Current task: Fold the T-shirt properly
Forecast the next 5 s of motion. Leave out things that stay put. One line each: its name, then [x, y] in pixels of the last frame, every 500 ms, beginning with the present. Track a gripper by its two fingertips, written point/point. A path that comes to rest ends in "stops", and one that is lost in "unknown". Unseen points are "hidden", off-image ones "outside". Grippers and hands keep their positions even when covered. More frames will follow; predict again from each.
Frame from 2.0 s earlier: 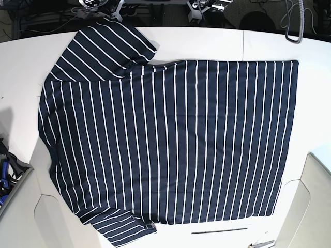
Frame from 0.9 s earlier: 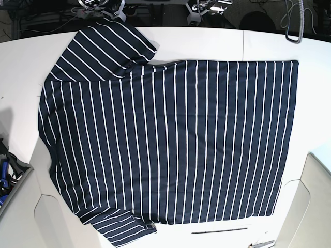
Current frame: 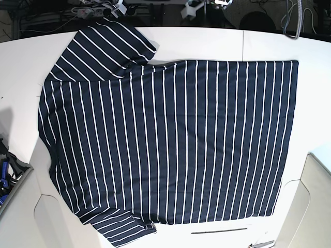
robot's left gripper: outside outside outside [228, 2]/[224, 1] [264, 32]/[252, 27] [288, 59]/[269, 51] [297, 64]/[280, 60] [309, 75]/[292, 72] [305, 72]/[290, 70] [292, 70]/[278, 68] [282, 69]/[281, 68]
robot's right gripper: outside outside outside outside [82, 35]/[72, 39] [55, 53]/[38, 55] [52, 52]/[38, 52] [53, 50]/[38, 50] [73, 46]/[59, 46] [85, 47]/[72, 47] [80, 47]/[78, 47]

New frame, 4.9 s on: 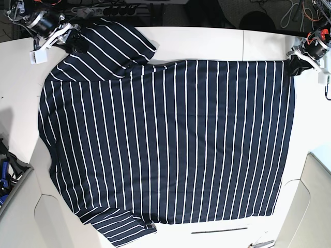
navy white-striped T-shirt: [163, 134] [163, 139] [162, 144] [162, 160] [164, 169] [164, 171] stops
robot's left gripper: [283, 69]/[280, 68] [282, 72]/[281, 72] [295, 94]/[294, 94] [303, 121]/[302, 121] [293, 138]/[292, 138] [290, 151]/[289, 151] [297, 151]/[288, 152] [305, 143]/[295, 147] [301, 129]/[288, 134] [291, 130]/[279, 135] [285, 133]/[283, 133]
robot's right gripper: [82, 48]/[76, 48] [79, 50]/[79, 50] [61, 81]/[60, 81] [54, 121]/[53, 121] [57, 161]/[56, 161] [74, 172]/[74, 172] [83, 173]/[74, 171] [63, 176]/[49, 169] [47, 143]/[37, 135] [61, 133]/[51, 124] [65, 132]/[63, 130]

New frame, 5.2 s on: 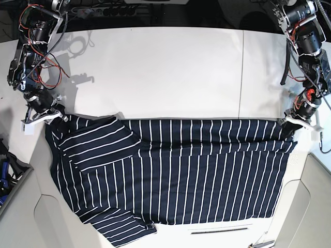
navy white-striped T-shirt: [164, 172] [164, 164] [161, 137] [158, 114] [157, 105] stops
robot's left gripper: [284, 138]/[283, 138] [291, 130]/[289, 130] [288, 100]/[286, 99] [287, 68]/[286, 68] [282, 60]/[281, 60] [313, 70]/[305, 70] [325, 85]/[312, 85] [323, 98]/[310, 97] [321, 118]/[306, 118] [306, 141]/[292, 144] [286, 146]/[272, 150]
robot's right gripper: [65, 132]/[64, 132] [58, 129]/[58, 129] [53, 91]/[53, 91] [41, 69]/[40, 69] [40, 56]/[40, 56] [27, 68]/[15, 63] [7, 124]/outside [36, 152]/[23, 145] [44, 153]/[32, 143] stops

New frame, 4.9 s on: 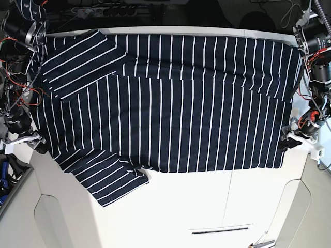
navy white-striped T-shirt: [158, 105] [158, 105] [157, 105] [158, 106] [158, 104] [155, 89] [152, 83] [152, 82] stops
robot's left gripper: [291, 145]/[277, 149] [283, 147]/[269, 151] [271, 150]/[267, 151] [274, 164]/[274, 165] [287, 155]/[287, 155] [287, 131]/[286, 131] [283, 109]/[282, 109] [280, 108]/[279, 107] [280, 108]/[279, 107] [280, 108]/[279, 108] [283, 112]/[282, 112]
robot's right gripper: [44, 152]/[32, 142] [61, 155]/[50, 146] [62, 148]/[62, 148] [59, 154]/[59, 153] [50, 152]/[49, 152] [37, 127]/[36, 127] [36, 109]/[32, 108] [29, 132]/[15, 128] [58, 139]/[45, 135] [80, 138]/[73, 136] [63, 140]/[62, 140]

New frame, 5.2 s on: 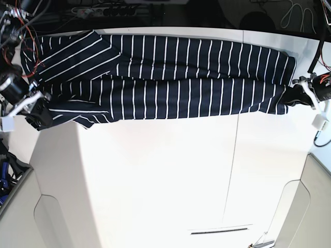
navy white-striped T-shirt: [153, 78] [154, 69] [153, 69] [153, 69] [153, 69] [153, 69] [152, 69] [151, 73] [155, 82] [163, 89] [148, 84]
robot's left gripper: [283, 103]/[282, 102] [288, 84]/[287, 84] [290, 85]/[283, 82] [303, 82]/[289, 79] [296, 78]/[281, 74] [296, 77]/[282, 75] [270, 74]/[260, 71] [265, 81]/[263, 81] [275, 115]/[272, 114] [281, 133]/[279, 132] [200, 100]/[197, 97]
robot's right gripper: [47, 126]/[46, 126] [41, 87]/[41, 87] [47, 77]/[36, 74] [16, 88]/[15, 88] [58, 80]/[57, 80] [66, 79]/[66, 79] [69, 78]/[69, 78] [60, 85]/[60, 85] [44, 89]/[42, 88] stops

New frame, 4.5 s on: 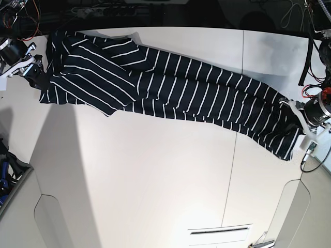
navy white-striped T-shirt: [163, 89] [148, 84] [136, 80] [136, 80] [137, 80] [119, 87] [97, 96] [93, 105] [113, 109] [123, 107] [123, 107]
robot's left gripper: [281, 133]/[279, 132] [200, 100]/[197, 97] [172, 102]/[157, 88] [167, 102]/[153, 89] [167, 102]/[153, 88] [182, 111]/[166, 98] [221, 112]/[205, 104] [222, 90]/[206, 83] [222, 90]/[206, 82] [220, 91]/[205, 83] [181, 79]/[174, 73]
robot's right gripper: [45, 89]/[41, 88] [43, 88]/[40, 87] [44, 87]/[36, 84] [54, 79]/[45, 74] [77, 80]/[68, 77] [61, 75]/[60, 75] [17, 98]/[17, 97] [22, 131]/[21, 130] [135, 119]/[119, 128] [172, 95]/[155, 109] [102, 155]/[102, 156]

